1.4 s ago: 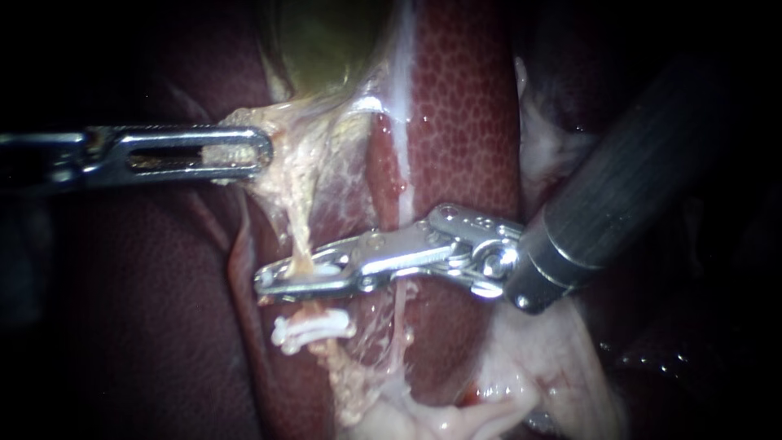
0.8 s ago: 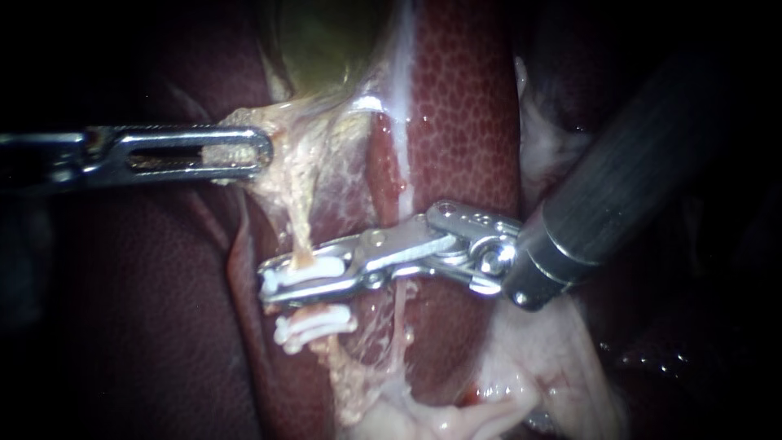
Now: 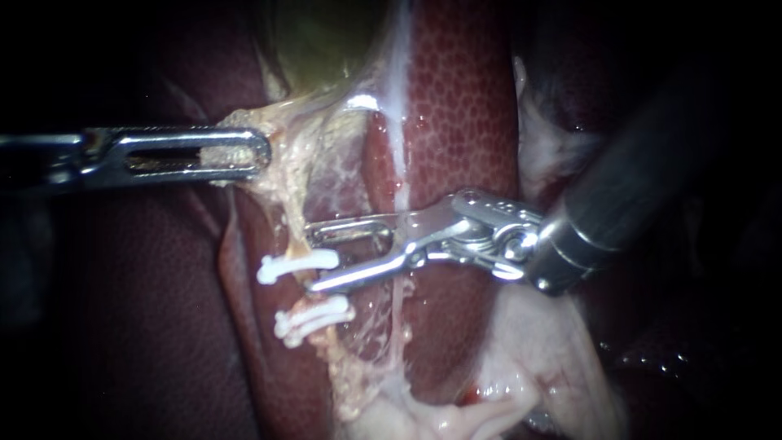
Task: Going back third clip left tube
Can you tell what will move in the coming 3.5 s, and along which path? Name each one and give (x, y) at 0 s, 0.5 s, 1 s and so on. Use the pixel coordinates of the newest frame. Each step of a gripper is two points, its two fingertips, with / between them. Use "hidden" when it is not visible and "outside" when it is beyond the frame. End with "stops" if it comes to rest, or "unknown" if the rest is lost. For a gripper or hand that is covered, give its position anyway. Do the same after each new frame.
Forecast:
white surgical clip: (297, 264) (301, 270) (301, 270) (312, 270) (330, 271) (347, 270) (352, 269) (356, 268)
green gallbladder with pale duct: (310, 128) (312, 130) (312, 130) (317, 130) (327, 131) (337, 133) (343, 135) (346, 136)
left gripper: (269, 154)/(263, 149) (269, 154)/(263, 149) (269, 155)/(263, 150) (282, 158)/(275, 153) (303, 163)/(296, 158) (334, 172)/(326, 166) (349, 175)/(341, 170) (358, 177)/(349, 172)
right gripper: (307, 232)/(309, 288) (379, 199)/(390, 262) (434, 204)/(445, 277) (460, 207)/(471, 285) (466, 207)/(477, 286) stops

